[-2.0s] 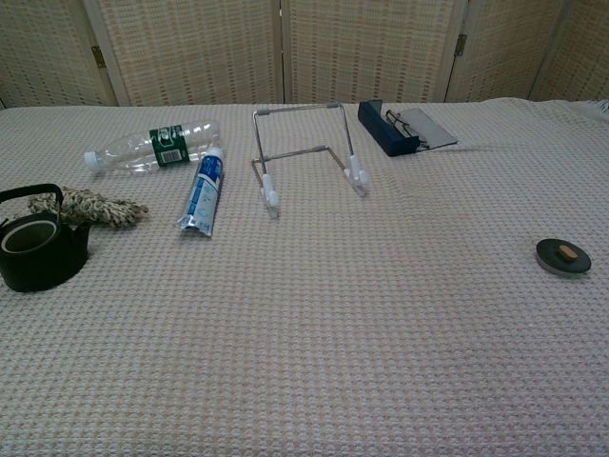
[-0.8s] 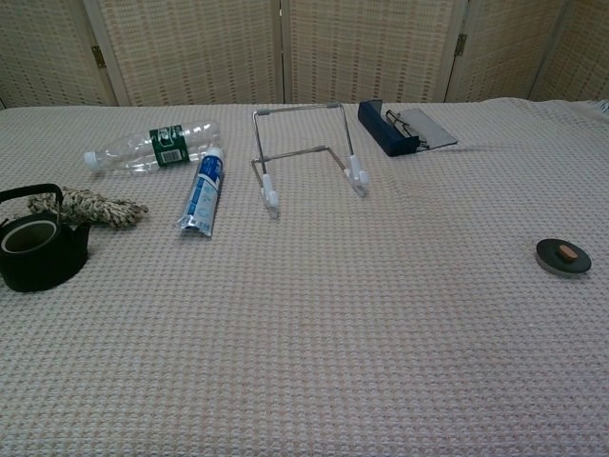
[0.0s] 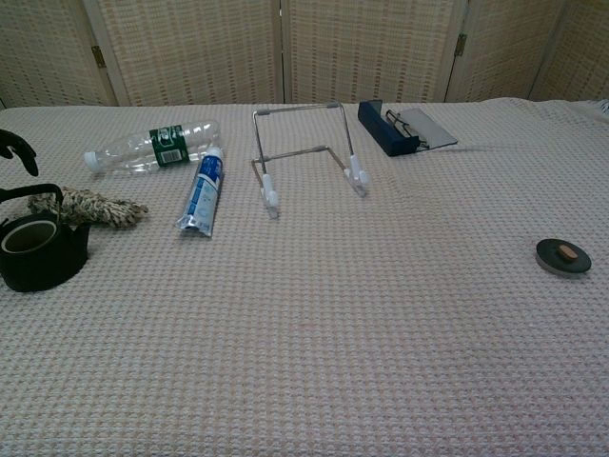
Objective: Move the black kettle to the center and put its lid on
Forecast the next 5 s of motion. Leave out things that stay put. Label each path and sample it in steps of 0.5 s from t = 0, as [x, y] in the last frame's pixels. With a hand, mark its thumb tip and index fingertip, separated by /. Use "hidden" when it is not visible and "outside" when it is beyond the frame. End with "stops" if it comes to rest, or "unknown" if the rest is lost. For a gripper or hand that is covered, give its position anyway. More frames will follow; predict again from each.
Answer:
black kettle: [42, 246] [42, 246] [42, 246] [42, 246] [41, 245] [38, 238] [30, 221] [118, 211] [238, 224] [300, 243] [319, 241]
left robot hand: [0, 203]/[35, 173] [14, 207]/[37, 193] [20, 209]/[26, 205] [17, 202]/[19, 200] [20, 189]/[19, 187] [26, 180]/[26, 175] [27, 162]/[28, 156] [122, 146]/[124, 140] [248, 158]/[250, 152] [324, 189]/[325, 183] [342, 189]/[344, 183]

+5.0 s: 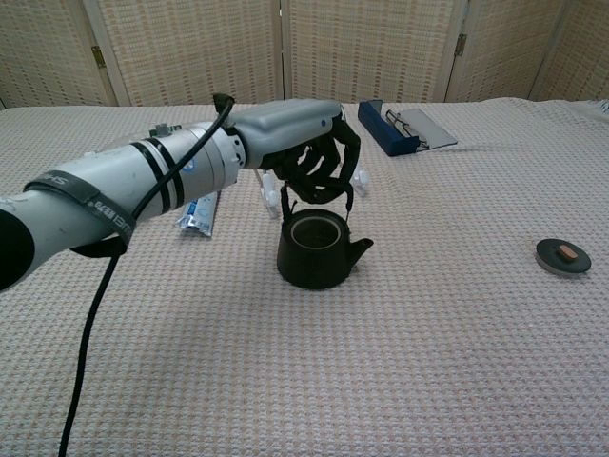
left robot hand: [342, 189]/[344, 183] [325, 206]/[367, 137] [309, 200]/[355, 130] [297, 177]/[328, 119] [280, 176]/[315, 113] [139, 135]/[171, 65] [51, 133]/[84, 60] [37, 142]/[71, 70] [33, 147]/[67, 76] [24, 149]/[58, 80] [18, 150]/[51, 80]
right robot hand: outside outside outside outside outside outside [607, 214]/[596, 155] [598, 270]/[543, 212] [584, 278]/[540, 231] [572, 281]/[533, 240] [567, 278]/[532, 240]

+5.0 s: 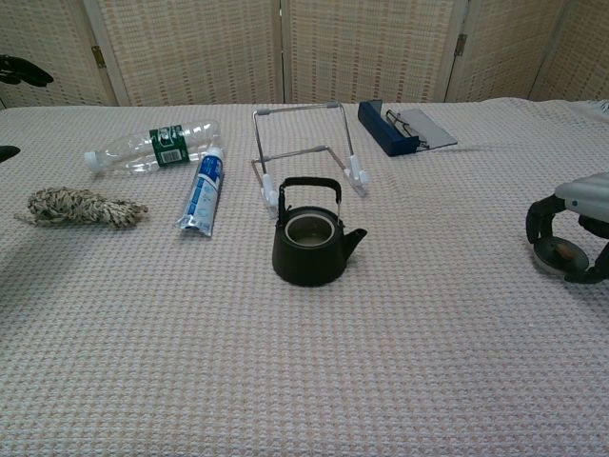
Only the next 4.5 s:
black lid with wooden knob: [560, 256] [451, 189] [354, 201] [314, 211] [309, 221] [311, 224] stops
right robot hand: [567, 278]/[532, 240] [461, 210]/[422, 173] [363, 222]/[325, 188] [324, 231]/[287, 200] [320, 236]/[281, 207] [331, 238]/[281, 199] [330, 264]/[278, 223] [334, 256]/[282, 214] [524, 174]/[473, 116] outside

